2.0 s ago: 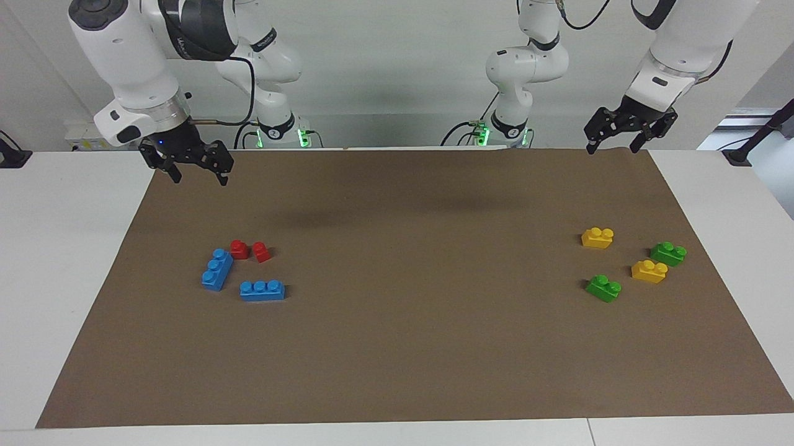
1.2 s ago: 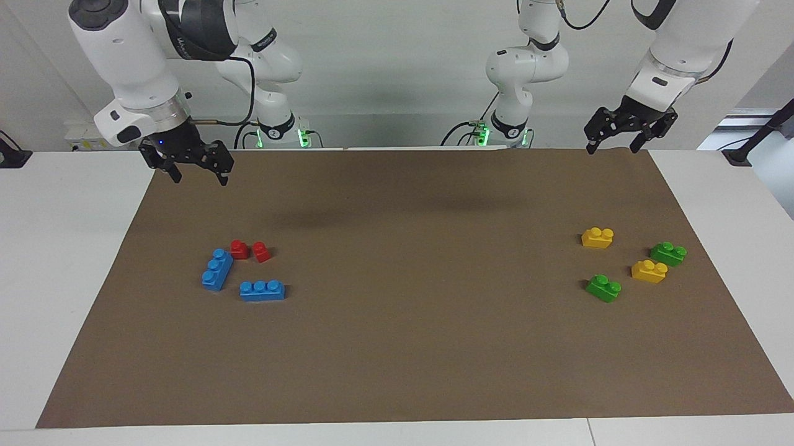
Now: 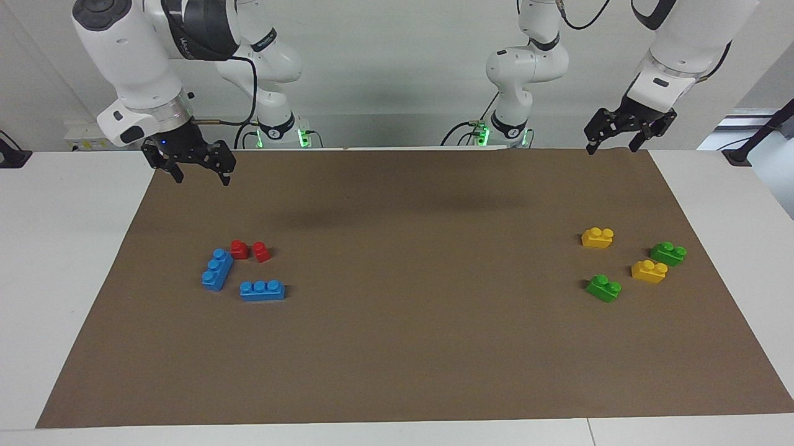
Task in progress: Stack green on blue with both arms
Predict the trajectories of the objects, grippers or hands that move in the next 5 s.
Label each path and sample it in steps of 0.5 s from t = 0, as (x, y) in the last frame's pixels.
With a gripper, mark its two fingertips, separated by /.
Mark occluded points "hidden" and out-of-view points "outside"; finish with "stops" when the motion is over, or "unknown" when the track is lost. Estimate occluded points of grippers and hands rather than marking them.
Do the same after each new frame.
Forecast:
robot's left gripper: (593, 150)/(633, 148) (594, 167)/(627, 156) (599, 183)/(623, 166) (609, 217)/(626, 197) (612, 245)/(622, 221) (611, 263)/(619, 237) (613, 288)/(619, 260) (620, 301)/(625, 273) (618, 307)/(622, 279) (612, 307)/(616, 280) (608, 306)/(613, 280)
robot's right gripper: (182, 180)/(225, 182) (180, 182)/(223, 184) (170, 211)/(211, 217) (196, 246)/(215, 270) (219, 251)/(219, 284) (226, 252)/(223, 286) (235, 257)/(232, 291) (242, 262)/(237, 296) (246, 268)/(240, 301) (250, 273)/(242, 305) (253, 280)/(247, 305)

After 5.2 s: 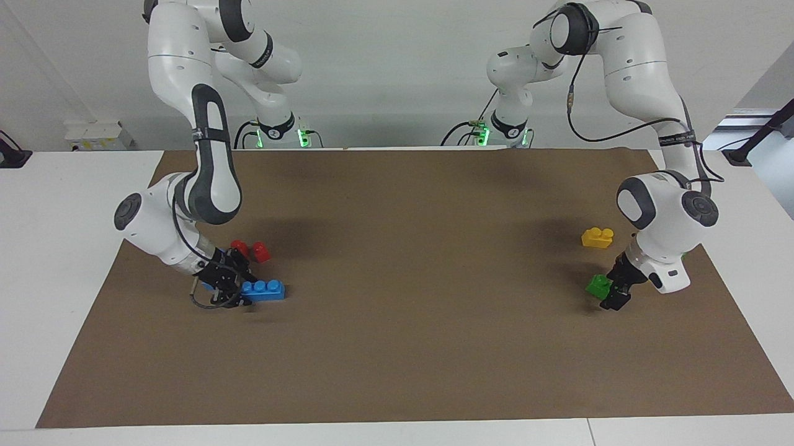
long blue brick: (263, 291) (266, 289) (298, 269) (358, 250) (409, 243) (411, 242) (406, 245) stops
green brick: (603, 289) (603, 289) (603, 289) (598, 288) (567, 260) (507, 253) (473, 245) (442, 237) (423, 229) (422, 230) (417, 231)
robot's left gripper: (607, 306)/(612, 280) (607, 306)/(611, 282) (609, 302)/(611, 292) (605, 298)/(607, 288) (580, 273)/(580, 262) (514, 264)/(513, 252) (473, 254)/(470, 242) (440, 243)/(438, 233) (432, 241)/(430, 231) (432, 243)/(430, 233) (424, 243)/(422, 234)
robot's right gripper: (254, 286)/(251, 301) (254, 288)/(252, 299) (282, 271)/(281, 283) (359, 247)/(360, 259) (397, 242)/(398, 252) stops

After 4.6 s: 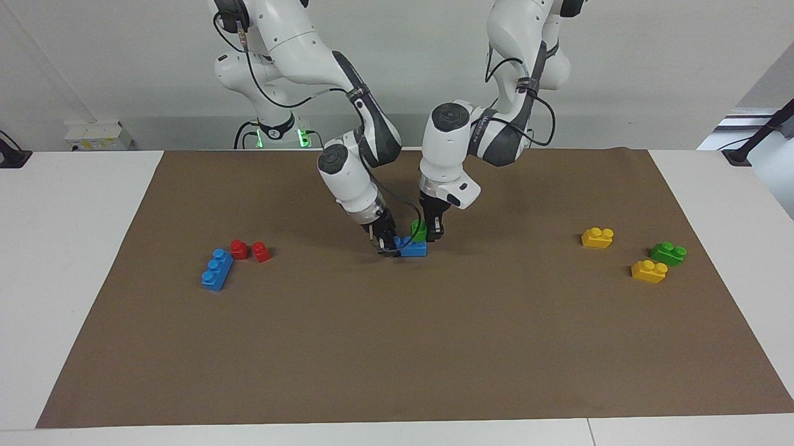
robot's left gripper: (431, 242)/(429, 233) (423, 244)/(421, 234) (423, 246)/(421, 236) (424, 247)/(422, 238) (423, 248)/(421, 239) (420, 248)/(418, 239) (424, 252)/(421, 237) (440, 256)/(434, 231) (477, 259)/(471, 233) (523, 257)/(517, 229) (554, 257)/(549, 229)
robot's right gripper: (398, 246)/(398, 256) (398, 246)/(398, 256) (398, 246)/(398, 256) (397, 246)/(397, 256) (397, 246)/(397, 256) (396, 246)/(397, 255) (396, 246)/(397, 256) (393, 244)/(393, 259) (371, 248)/(369, 269) (332, 237)/(336, 265) (272, 224)/(295, 242)

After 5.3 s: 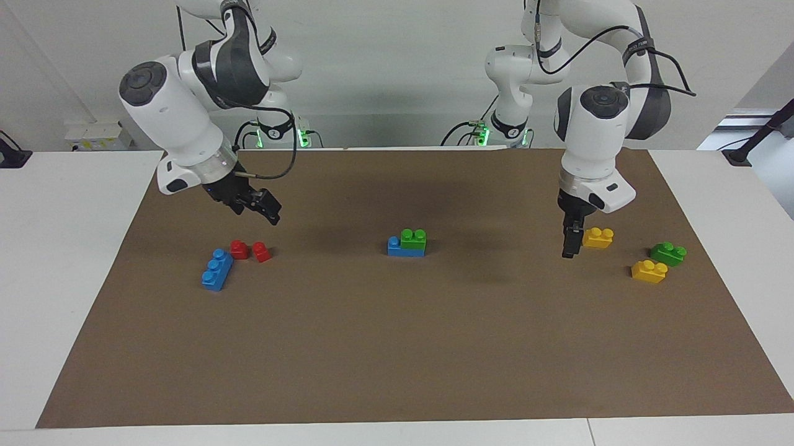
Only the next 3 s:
robot's left gripper: (569, 256)/(567, 227) (591, 243)/(605, 217) (606, 208)/(639, 194) (601, 174)/(639, 167) (590, 154)/(627, 151) (597, 159)/(637, 159) (598, 160)/(638, 160)
robot's right gripper: (244, 213)/(277, 223) (197, 190)/(238, 193) (188, 174)/(231, 177) (186, 174)/(229, 177) (180, 174)/(223, 177) stops

